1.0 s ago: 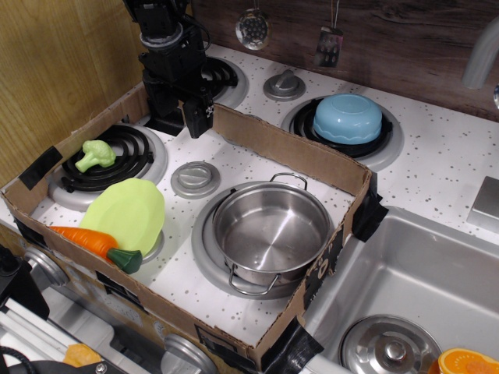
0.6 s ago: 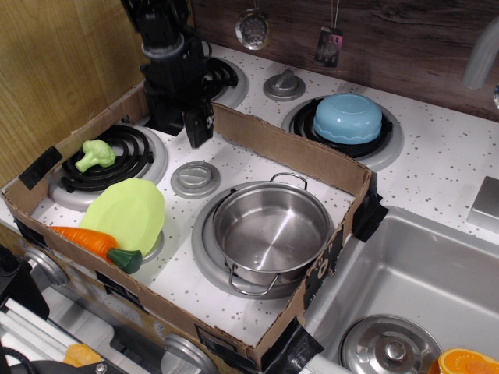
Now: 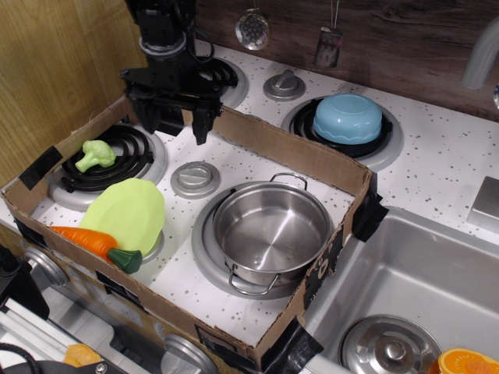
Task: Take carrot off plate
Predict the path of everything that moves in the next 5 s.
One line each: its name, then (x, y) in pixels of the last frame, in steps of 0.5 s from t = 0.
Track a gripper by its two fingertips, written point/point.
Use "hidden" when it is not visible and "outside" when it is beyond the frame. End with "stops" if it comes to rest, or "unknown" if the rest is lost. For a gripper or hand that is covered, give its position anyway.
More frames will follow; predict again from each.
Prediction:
orange toy carrot: (97, 245) (97, 245) (97, 245) (97, 245) (97, 245) (96, 239) (94, 228) (85, 220) (87, 215) (104, 167) (148, 120)
black robot gripper: (150, 132)/(201, 143) (125, 136)/(181, 120) (120, 157)/(162, 127) (104, 195)/(147, 157) (90, 228)/(134, 186) (86, 243)/(130, 203) (87, 254)/(130, 216) (89, 250)/(117, 217) (88, 245)/(116, 217) (104, 193)/(132, 166) (146, 145)/(178, 121)

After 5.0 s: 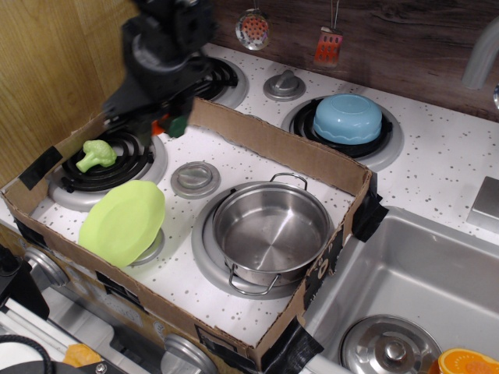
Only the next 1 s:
orange toy carrot: (148, 120) (209, 125) (259, 145)
black robot gripper: (146, 145)/(178, 121) (208, 149)/(237, 126) (260, 170)/(287, 146)

